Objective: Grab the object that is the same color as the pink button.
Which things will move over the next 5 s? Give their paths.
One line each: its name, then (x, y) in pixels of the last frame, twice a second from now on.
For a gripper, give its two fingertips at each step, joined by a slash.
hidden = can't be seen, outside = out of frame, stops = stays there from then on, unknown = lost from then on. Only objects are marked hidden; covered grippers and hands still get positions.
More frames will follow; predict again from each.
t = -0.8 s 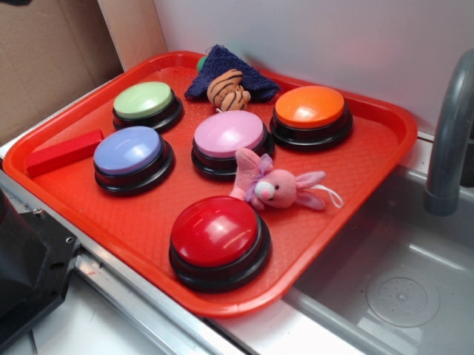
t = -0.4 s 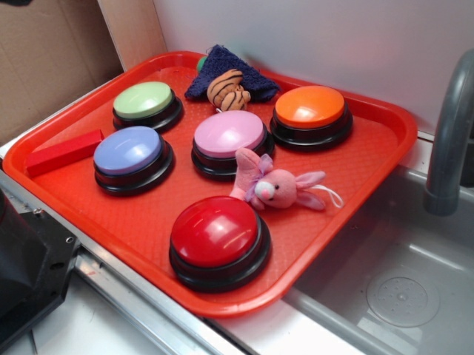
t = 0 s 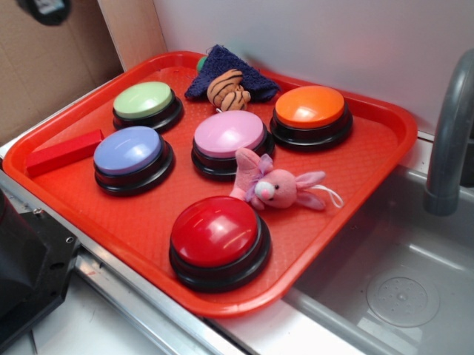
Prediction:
pink plush bunny: (273, 183) (273, 183) (273, 183) (273, 183) (273, 183) (273, 183) (271, 184) (263, 174) (198, 133) (120, 86) (73, 58)
robot's right gripper: (43, 4)/(68, 22) (172, 31)/(185, 61) (249, 80)/(251, 116) (297, 126)/(288, 166) (307, 163)/(290, 206) (309, 176)/(292, 219) (300, 188)/(290, 216) (286, 182)/(281, 204) (248, 131)/(250, 151) (157, 71)/(165, 87) (92, 69)/(105, 81)

